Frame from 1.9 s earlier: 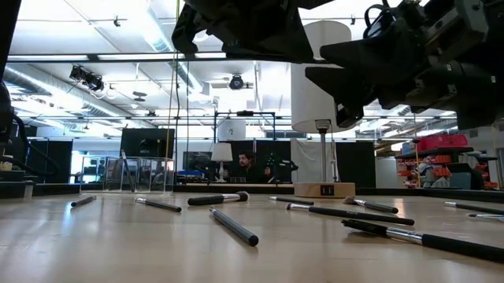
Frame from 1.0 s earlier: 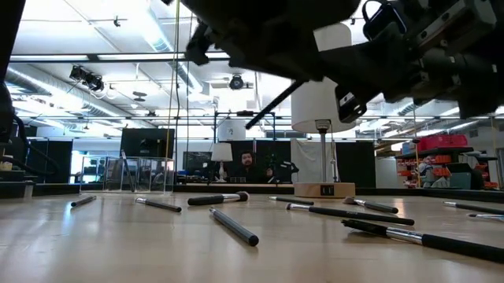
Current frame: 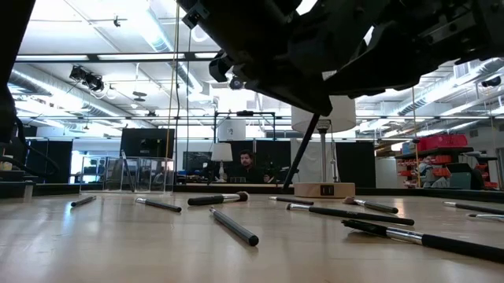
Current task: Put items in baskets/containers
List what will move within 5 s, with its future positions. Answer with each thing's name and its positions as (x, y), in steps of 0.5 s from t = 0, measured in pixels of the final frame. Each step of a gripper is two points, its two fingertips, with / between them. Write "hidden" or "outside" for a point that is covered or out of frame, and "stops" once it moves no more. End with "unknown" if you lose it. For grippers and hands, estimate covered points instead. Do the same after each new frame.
slim black makeup brush: (313, 123) (238, 104) (197, 100) (209, 117) (189, 116) (166, 138) (160, 151) (159, 164) (157, 169) stops
robot's left gripper: (321, 106)/(323, 106) (240, 100)/(242, 101) (186, 92)/(187, 91) (221, 109)/(222, 108) (189, 103)/(190, 103) (165, 130)/(167, 130) (160, 142)/(162, 141) (159, 153)/(161, 153) (156, 157)/(162, 155) (162, 142)/(173, 139) (207, 93)/(213, 89)
robot's right gripper: (321, 88)/(320, 89) (348, 91)/(343, 92) (366, 78)/(359, 85) (365, 70)/(357, 78) (365, 73)/(358, 82) stops

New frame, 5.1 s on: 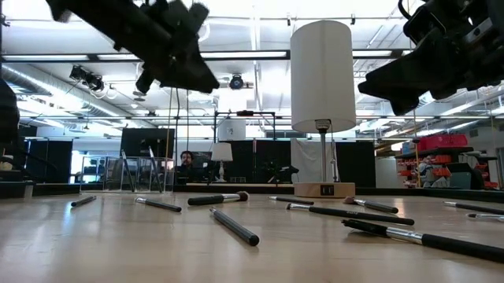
large fluffy powder brush: (218, 199) (218, 199) (218, 199) (218, 199) (218, 199) (219, 199) (230, 193) (266, 161) hidden hidden hidden
robot's left gripper: (212, 90)/(218, 86) (209, 87)/(211, 86) (171, 134)/(173, 133) (200, 178)/(227, 183) (213, 194)/(235, 203) (208, 217)/(226, 222) (215, 222)/(219, 223) (302, 166)/(306, 164) (338, 32)/(341, 26) outside outside
robot's right gripper: (365, 78)/(358, 87) (366, 83)/(359, 91) (366, 83)/(359, 91) (368, 88)/(360, 95) (369, 92)/(362, 99) (370, 97)/(363, 104) (370, 97)/(363, 104) (373, 105)/(365, 112) (357, 101)/(349, 110) (314, 28)/(305, 47) (312, 13)/(309, 20)

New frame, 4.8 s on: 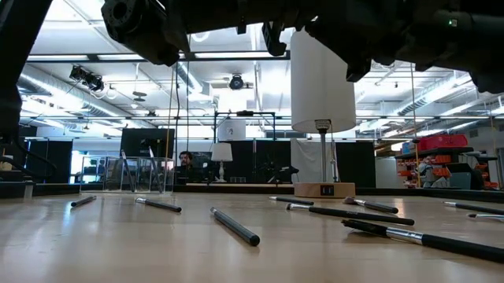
large fluffy powder brush: hidden (340, 50) (348, 68) (351, 75) (341, 72) (328, 74) (239, 77) (148, 83) (110, 117) (104, 147) (101, 161)
robot's left gripper: outside (350, 4)/outside (334, 66)/(362, 49) (344, 70)/(362, 57) (353, 57)/(360, 51) (352, 55)/(357, 51) (240, 71)/(245, 70) (150, 81)/(154, 82) (112, 109)/(117, 110) (103, 140)/(108, 141) (100, 155)/(106, 155)
robot's right gripper: (313, 9)/(307, 25) (309, 49)/(308, 51) (342, 113)/(341, 114) (340, 113)/(339, 114) (341, 113)/(340, 114) (345, 116)/(341, 118) (358, 129)/(352, 130) (356, 127)/(351, 128) (353, 118)/(346, 120) (348, 110)/(342, 113) (348, 110)/(342, 113)

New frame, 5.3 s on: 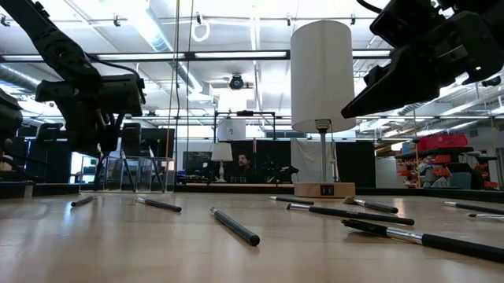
slim black brush with pale tip: (482, 209) (482, 209) (482, 209) (482, 209) (482, 209) (482, 209) (476, 208) (462, 208) (455, 207) (453, 207) (451, 207)
robot's left gripper: (99, 157)/(107, 157) (104, 145)/(112, 147) (122, 110)/(128, 111) (172, 89)/(178, 88) (203, 128)/(210, 127) (211, 144)/(219, 142) stops
robot's right gripper: (348, 110)/(342, 113) (348, 110)/(342, 113) (348, 110)/(342, 113) (348, 110)/(342, 113) (350, 123)/(349, 126) (431, 171)/(438, 168) (448, 203)/(459, 205) (429, 211)/(430, 209) (438, 218)/(438, 214) (434, 217)/(434, 214) (431, 216)/(431, 215)

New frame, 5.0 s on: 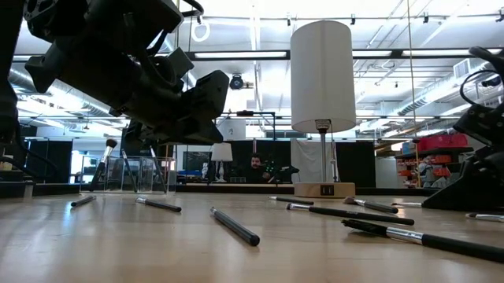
slim black brush with pale tip: (451, 207) (454, 207) (453, 170) hidden hidden hidden hidden (432, 60) hidden (147, 85) (131, 111)
robot's left gripper: (212, 142)/(219, 140) (213, 142)/(220, 139) (235, 122)/(242, 119) (324, 82)/(331, 79) (409, 3)/outside outside outside (406, 9)/(408, 8) (246, 57)/(247, 57) (152, 63)/(153, 63) (122, 99)/(123, 99)
robot's right gripper: (431, 216)/(431, 215) (431, 210)/(431, 209) (419, 169)/(419, 169) (429, 28)/(428, 29) outside outside outside (439, 12)/(417, 28) (417, 64)/(398, 80) (415, 78)/(399, 89) (412, 78)/(397, 88)

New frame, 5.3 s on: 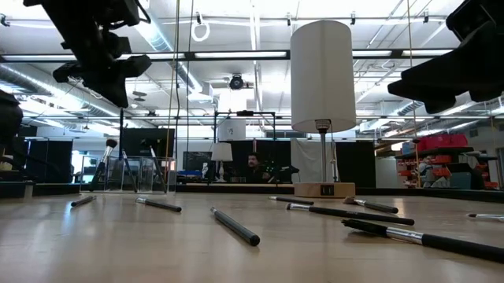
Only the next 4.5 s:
slim black brush with pale tip: (121, 127) (127, 137) (125, 156) (126, 160) stops
robot's left gripper: (124, 106)/(126, 106) (129, 114)/(131, 114) (128, 134)/(129, 134) (128, 139)/(129, 139) (126, 139)/(130, 139) (121, 138)/(130, 138) (121, 132)/(134, 133) (174, 105)/(181, 101) (211, 87)/(214, 85) (267, 142)/(270, 144)
robot's right gripper: (400, 77)/(388, 88) (399, 78)/(387, 89) (399, 78)/(387, 89) (399, 78)/(387, 89) (399, 78)/(387, 89) (399, 78)/(387, 89) (399, 78)/(387, 89) (399, 78)/(387, 89) (392, 81)/(382, 91) (391, 125)/(386, 134)

